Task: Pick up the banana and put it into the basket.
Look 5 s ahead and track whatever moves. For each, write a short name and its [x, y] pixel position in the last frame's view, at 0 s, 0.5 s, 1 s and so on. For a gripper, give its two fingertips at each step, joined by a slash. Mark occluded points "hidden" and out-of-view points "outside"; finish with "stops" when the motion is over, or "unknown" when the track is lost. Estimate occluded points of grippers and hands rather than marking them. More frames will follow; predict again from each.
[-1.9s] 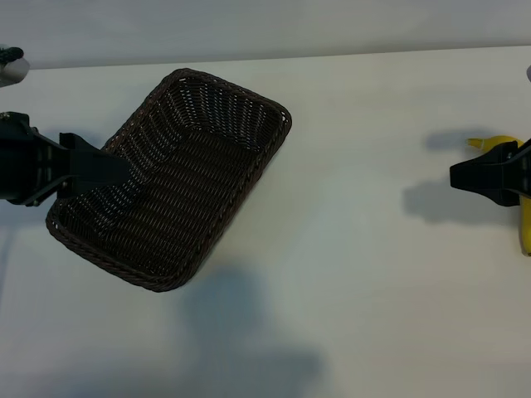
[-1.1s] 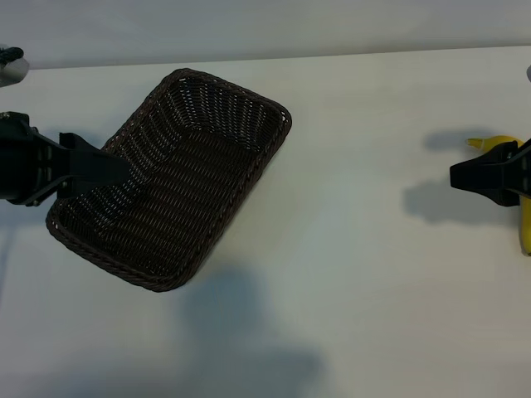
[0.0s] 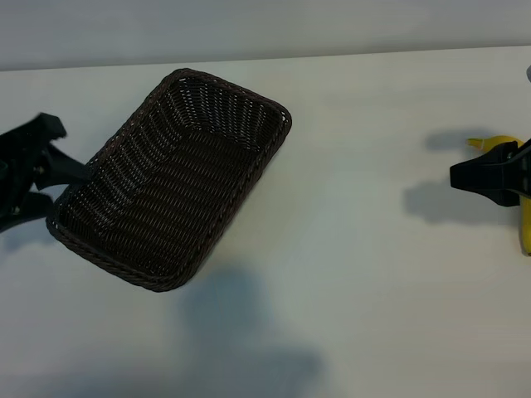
dark brown wicker basket: [170, 180] [170, 180] [170, 180] [170, 180] [173, 177] [173, 177] [178, 173] [197, 169] [217, 166] [237, 162] [259, 173]
left gripper: [90, 175]/[55, 206] [85, 196]/[60, 239] [103, 211]/[74, 253] [120, 227]/[87, 266] [136, 233]/[107, 270] [137, 233]/[109, 270] [126, 244]/[111, 260] [130, 227]/[111, 237] [135, 210]/[111, 214] [139, 194]/[111, 191] [164, 195]/[136, 190]

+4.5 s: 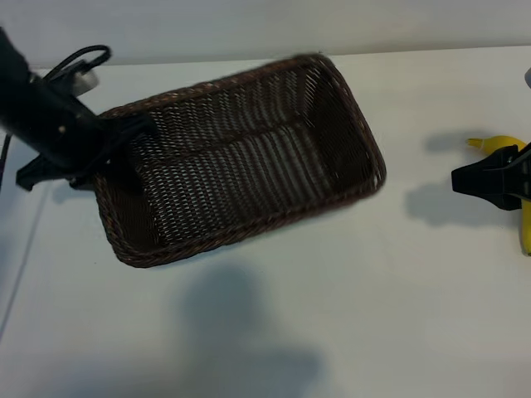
dark brown wicker basket: [238, 162] [260, 174] [283, 186] [300, 195] [298, 194] [296, 193] stops
left gripper: [139, 193]/[111, 190] [165, 195]/[138, 190] [190, 197]/[164, 191] [209, 197]/[183, 191] [206, 191]/[175, 189] [203, 185]/[166, 186] [194, 166]/[152, 169] [147, 90]/[100, 85] [53, 81]/[5, 80] [20, 109]/[0, 106] outside

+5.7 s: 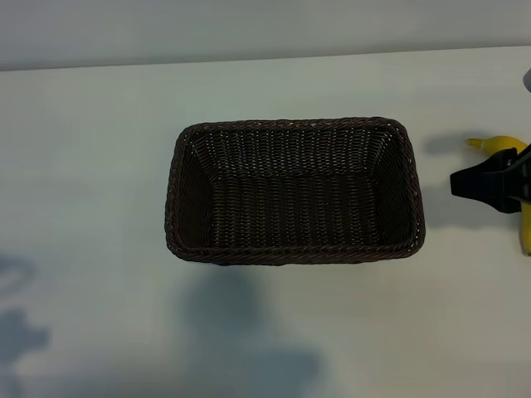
yellow banana: [520, 180] [520, 180] [520, 180] [520, 180] [520, 180] [520, 180] [520, 180] [520, 180] [524, 175] [528, 165] [508, 146]
right gripper: [451, 191]/[451, 178] [451, 190]/[451, 177] [456, 177]/[455, 165] [471, 169]/[472, 158] [492, 169]/[496, 161] [513, 168]/[520, 163] [519, 179]/[529, 174] [513, 197]/[529, 192] [518, 195]/[529, 189] [528, 184]/[529, 176] [504, 165]/[520, 154]

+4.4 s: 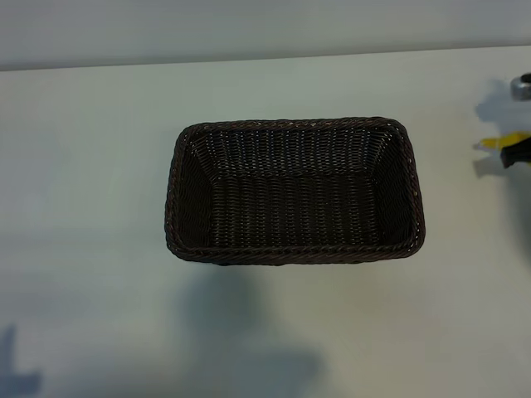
yellow banana: [529, 167] [511, 148] [491, 130] [429, 139] [337, 167] [306, 176] [294, 170] [284, 167] [283, 182] [281, 196] [280, 201]
right gripper: [529, 187]/[529, 179] [507, 167]/[521, 157] [483, 147]/[512, 135] [418, 156]/[448, 141] [326, 184]/[348, 166] [300, 195]/[315, 170] [290, 192]/[304, 165] [285, 185]/[302, 156] [308, 163]/[335, 138] [331, 141]/[369, 121] [409, 110]/[450, 101]

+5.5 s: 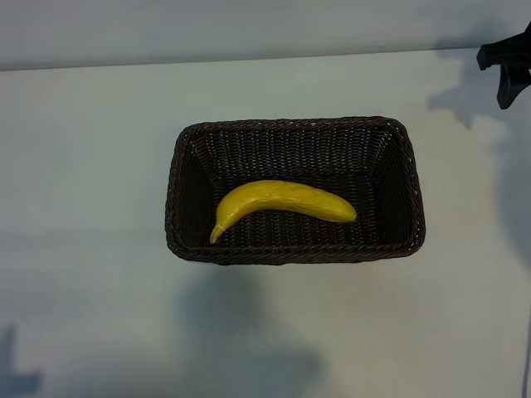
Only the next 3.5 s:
right gripper: [503, 109]/[529, 106] [517, 143]/[529, 143] outside outside outside outside outside outside

